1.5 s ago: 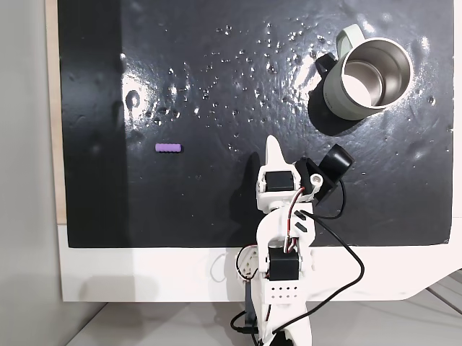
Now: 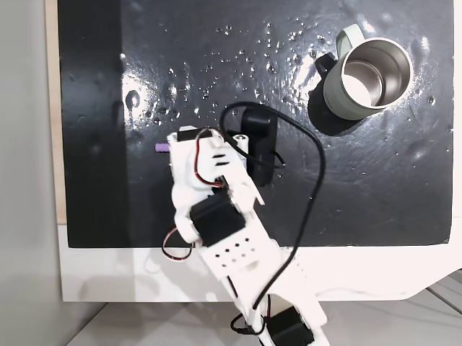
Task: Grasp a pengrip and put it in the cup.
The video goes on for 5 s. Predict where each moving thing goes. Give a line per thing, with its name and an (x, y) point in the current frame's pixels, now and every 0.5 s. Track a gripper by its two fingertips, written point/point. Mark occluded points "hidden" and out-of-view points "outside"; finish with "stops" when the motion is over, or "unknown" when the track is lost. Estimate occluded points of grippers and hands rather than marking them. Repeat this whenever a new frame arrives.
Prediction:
purple pen grip: (168, 148) hidden hidden hidden hidden hidden hidden hidden hidden hidden (344, 86)
gripper: (189, 138)/(189, 135) (167, 154)/(166, 121) (167, 150)/(169, 115) (168, 159)/(170, 130) (171, 163)/(173, 136) (172, 164)/(173, 159) (163, 160)/(163, 159) (137, 153)/(137, 152) (181, 121)/(181, 120) (281, 96)/(281, 95) (356, 84)/(357, 82)

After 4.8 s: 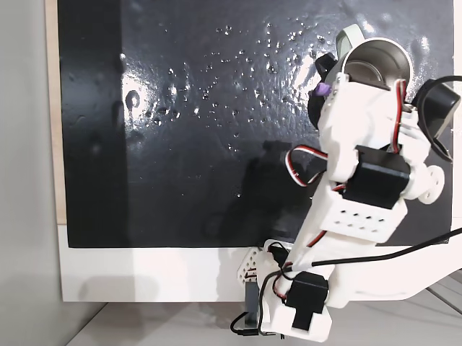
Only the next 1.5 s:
purple pen grip: (334, 92) (359, 78) (374, 70) (350, 79)
gripper: (338, 93)/(338, 91) (376, 65)/(377, 63) (382, 72)/(382, 70) (383, 79)/outside

